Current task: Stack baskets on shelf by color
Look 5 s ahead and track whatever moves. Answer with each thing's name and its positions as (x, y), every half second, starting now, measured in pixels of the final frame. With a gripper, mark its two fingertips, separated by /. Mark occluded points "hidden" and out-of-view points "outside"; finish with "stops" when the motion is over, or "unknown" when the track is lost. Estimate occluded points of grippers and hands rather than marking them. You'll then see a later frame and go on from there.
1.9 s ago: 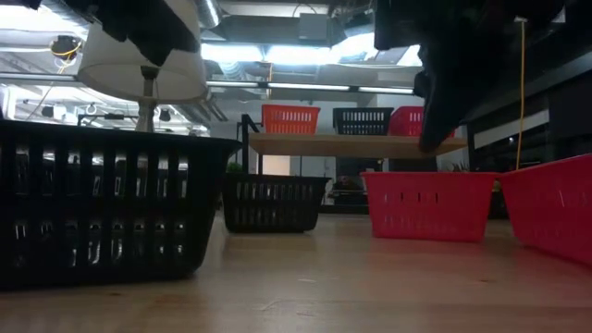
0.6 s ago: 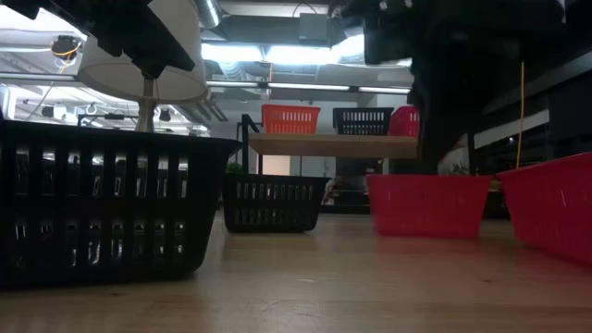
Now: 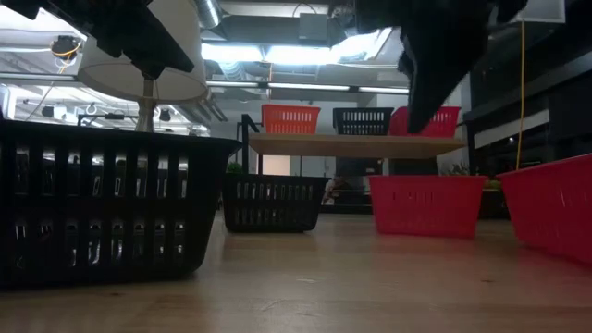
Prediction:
red plastic basket: (426, 205) (426, 205) (426, 205) (412, 169) (387, 68) (388, 9) (397, 30) (429, 65) (423, 96) stops
robot's right gripper: (406, 136)/(405, 137) (402, 145)/(405, 145) (412, 194)/(415, 190) (406, 182)/(406, 182) outside outside (391, 18)/(391, 18) (438, 54)/(438, 54) (430, 89)/(430, 89) stops

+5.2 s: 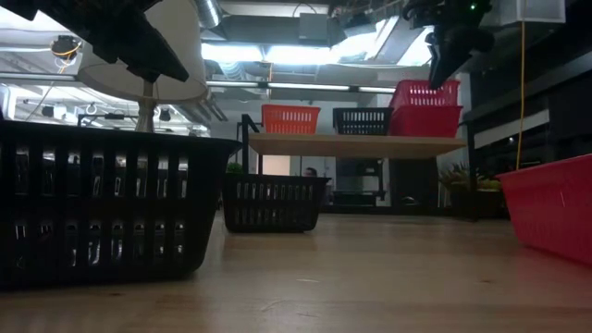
red plastic basket: (424, 101) (425, 116) stops
red plastic basket: (572, 209) (572, 209) (572, 209) (572, 209) (572, 209) (572, 209) (572, 209) (572, 209) (581, 207) (551, 119) (485, 17)
robot's right gripper: (432, 90)/(430, 89) (428, 76)/(425, 75) (448, 6)/(445, 21) (556, 41)/(548, 68) outside outside outside outside outside outside outside

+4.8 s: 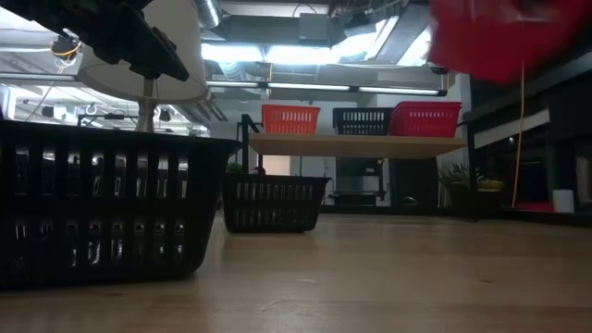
red plastic basket: (507, 23) (460, 10) (419, 12) (432, 51) (434, 73) (427, 81) (425, 87) (425, 93) (426, 106) (426, 113) (426, 113)
robot's right gripper: (511, 18)/(511, 18) outside (424, 21)/(424, 21) (438, 66)/(438, 66) (439, 75)/(439, 75) (436, 89)/(436, 89) (436, 89)/(435, 89) (439, 90)/(437, 89) (441, 90)/(438, 90) (415, 79)/(412, 79) (353, 81)/(356, 79)

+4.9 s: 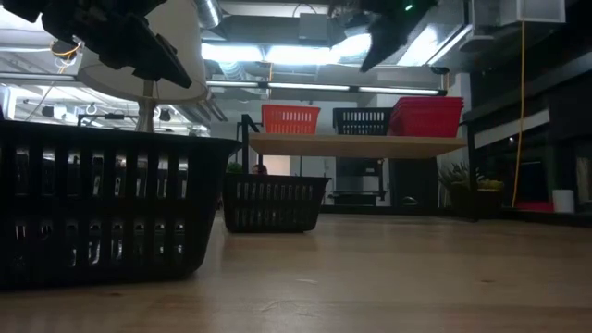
robot's right gripper: (362, 71)/(365, 70) (349, 100)/(351, 100) (342, 122)/(345, 121) (335, 120)/(337, 119) (337, 120)/(338, 120) (335, 111)/(337, 108) (304, 98)/(307, 97) (306, 110)/(308, 109) stops

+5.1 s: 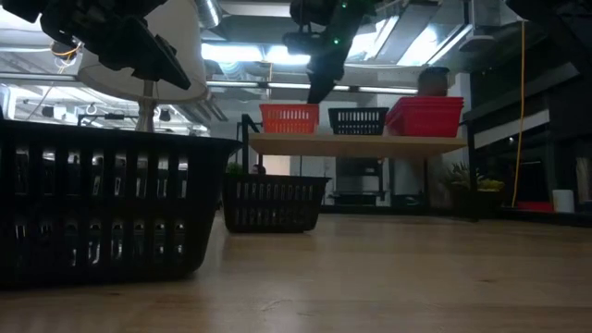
robot's left gripper: (190, 83)/(184, 81) (190, 83)/(184, 81) (190, 83)/(184, 81) (189, 84)/(184, 82) (189, 85)/(184, 82) (189, 84)/(184, 82) (189, 84)/(184, 82) (189, 85)/(184, 82) (189, 85)/(184, 82) (189, 85)/(184, 82) (203, 62)/(198, 58)
robot's right gripper: (307, 111)/(309, 109) (309, 111)/(310, 110) (313, 104)/(314, 101) (346, 101)/(348, 100) (348, 117)/(349, 116) (344, 117)/(345, 116) (348, 117)/(349, 117) (341, 114)/(342, 114) (340, 113)/(341, 112) (355, 64)/(357, 68) (431, 14)/(422, 28)

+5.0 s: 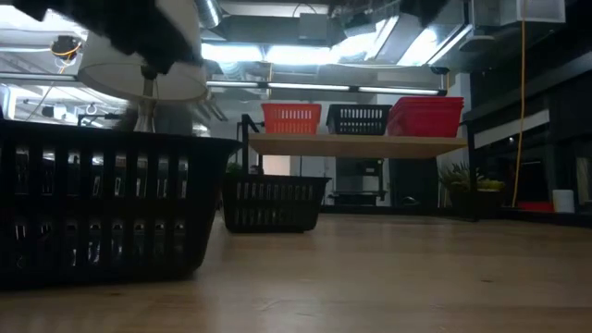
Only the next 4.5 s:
black plastic basket: (273, 203) (336, 204) (400, 206) (426, 206) stops
black plastic basket: (104, 203) (104, 203) (104, 203) (104, 203) (109, 204) (292, 209) (337, 210) stops
robot's left gripper: (203, 62)/(198, 58) (165, 168)/(164, 165) (252, 159)/(251, 156) outside outside (273, 148)/(273, 146) (161, 131)/(153, 130) (158, 110)/(154, 110) (162, 109)/(159, 109) (167, 108)/(163, 108)
robot's right gripper: (431, 14)/(422, 28) (497, 31)/(480, 48) (494, 31)/(477, 48) (496, 32)/(477, 48) (503, 26)/(484, 45) (503, 26)/(485, 44) (495, 59)/(479, 71) (475, 170)/(463, 166) (498, 190)/(480, 184) (492, 205)/(474, 197)

